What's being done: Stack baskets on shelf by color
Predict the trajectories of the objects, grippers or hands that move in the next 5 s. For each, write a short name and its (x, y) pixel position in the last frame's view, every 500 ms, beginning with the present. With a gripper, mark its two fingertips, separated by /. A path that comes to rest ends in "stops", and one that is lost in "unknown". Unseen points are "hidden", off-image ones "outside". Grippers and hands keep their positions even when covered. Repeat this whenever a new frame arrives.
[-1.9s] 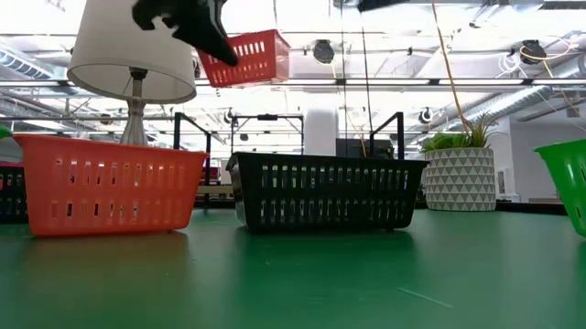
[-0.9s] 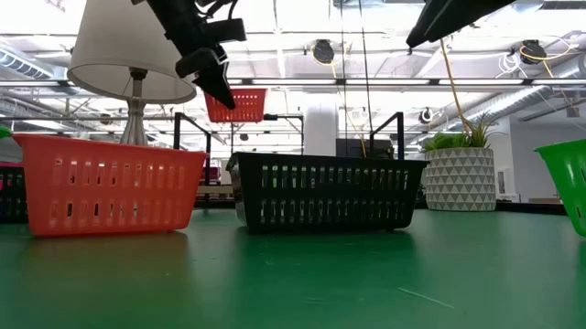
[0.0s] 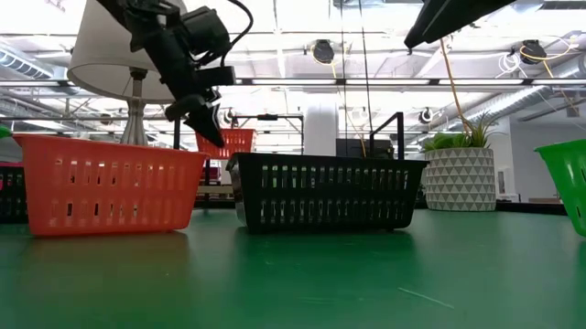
red plastic basket: (225, 143) (224, 153) (223, 163) (222, 167) stops
robot's left gripper: (223, 146)/(223, 146) (222, 147)/(221, 147) (222, 165)/(222, 165) (220, 167)/(220, 167) (219, 166)/(218, 168) (220, 165)/(217, 169) (226, 153)/(224, 157) (270, 122)/(270, 125) (283, 156)/(282, 162) (280, 157)/(277, 164) (277, 161)/(276, 163)

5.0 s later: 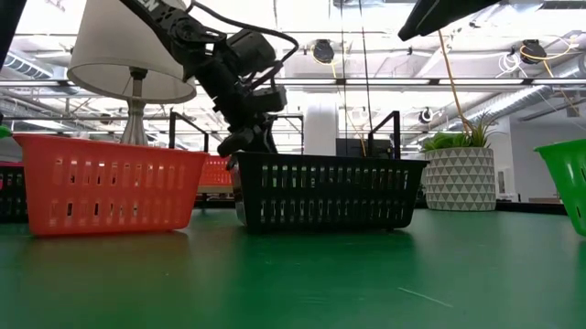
robot's left gripper: (277, 161)/(276, 163) (275, 162)/(275, 164) (275, 162)/(275, 163) (275, 162)/(275, 163) (276, 159)/(276, 163) (265, 92)/(268, 94) (236, 47)/(237, 45) (234, 49)/(234, 47) (234, 49)/(234, 47) (232, 51)/(232, 49) (231, 42)/(229, 39)
robot's right gripper: (415, 28)/(399, 34) (415, 28)/(399, 34) (415, 28)/(399, 34) (415, 28)/(399, 34) (415, 28)/(399, 34) (384, 48)/(380, 49) (336, 110)/(336, 108) (344, 156)/(343, 154) (352, 159)/(350, 156) (348, 108)/(347, 109) (405, 78)/(398, 84)

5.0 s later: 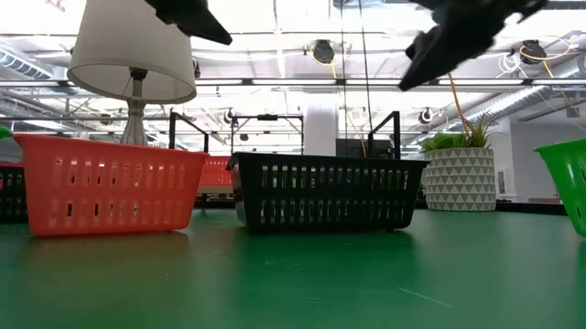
black plastic basket: (327, 192) (327, 192) (327, 192) (327, 192) (327, 192) (315, 192) (312, 183) (321, 175) (325, 195) stops
robot's left gripper: (231, 42)/(229, 39) (267, 57)/(258, 51) (265, 82)/(241, 74) (271, 117)/(239, 119) (261, 143)/(220, 151) (260, 180)/(238, 188) (282, 172)/(280, 173) (322, 161)/(321, 162) (297, 133)/(295, 131) (261, 116)/(259, 115) (263, 119)/(261, 118)
robot's right gripper: (405, 78)/(398, 84) (421, 89)/(412, 94) (421, 89)/(412, 94) (434, 85)/(422, 92) (443, 85)/(430, 92) (443, 84)/(429, 91) (443, 85)/(429, 92) (395, 67)/(389, 73) (348, 120)/(346, 124) (310, 173)/(312, 173) (321, 183)/(321, 183)

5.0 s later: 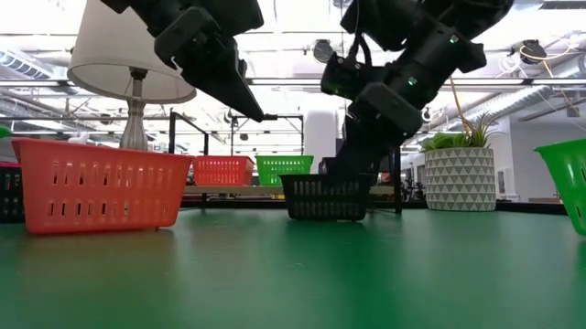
black plastic basket: (327, 196) (338, 144) (349, 92) (354, 74) (350, 107) (347, 135) (349, 139) (351, 143) (353, 151) (353, 166) (353, 169)
robot's left gripper: (263, 119)/(261, 118) (265, 112)/(262, 110) (276, 92)/(274, 89) (287, 82)/(286, 78) (296, 122)/(295, 121) stops
robot's right gripper: (321, 183)/(321, 183) (342, 140)/(342, 141) (370, 46)/(370, 47) (351, 45)/(351, 45) (343, 95)/(343, 95) (344, 121)/(344, 121) (347, 126)/(347, 125) (349, 132)/(349, 131) (349, 132)/(349, 132) (350, 133)/(348, 131) (340, 91)/(340, 91)

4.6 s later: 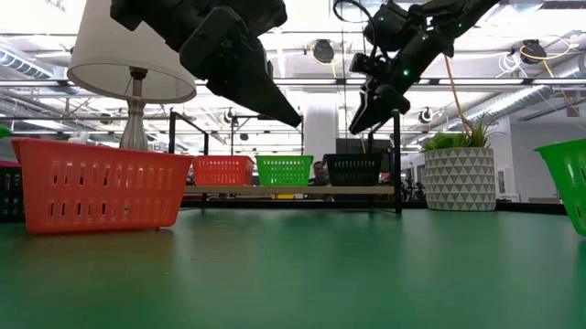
green plastic basket: (2, 133) (2, 133) (2, 133) (2, 133) (2, 133) (2, 133) (2, 133) (2, 133) (2, 133) (6, 161) hidden
robot's left gripper: (298, 120)/(298, 120) (296, 123)/(294, 121) (271, 120)/(267, 119) (181, 72)/(173, 66) (143, 63)/(137, 53) (117, 104)/(107, 92) (57, 125)/(45, 122) outside outside outside outside
robot's right gripper: (348, 130)/(346, 127) (343, 82)/(342, 83) (369, 47)/(365, 54) (395, 25)/(385, 34) (393, 35)/(382, 43) (388, 36)/(377, 42) (388, 36)/(377, 42) (388, 36)/(377, 42) (380, 25)/(370, 33) stops

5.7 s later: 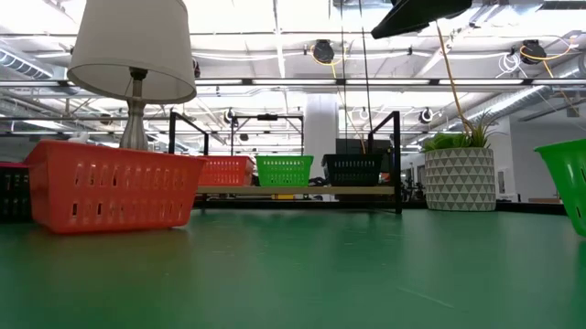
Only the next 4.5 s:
green plastic basket: hidden hidden hidden hidden (20, 85) (110, 5) (256, 16) (268, 61) (281, 82) (290, 81)
robot's left gripper: outside outside outside outside outside outside outside (257, 71)/(257, 72) (268, 75)/(268, 76) (280, 68)/(280, 69)
robot's right gripper: (381, 25)/(370, 32) (385, 31)/(374, 38) (388, 35)/(376, 41) (387, 34)/(376, 40) (386, 32)/(376, 41) outside outside (305, 32)/(310, 31) (292, 55)/(296, 53) (298, 67)/(298, 65)

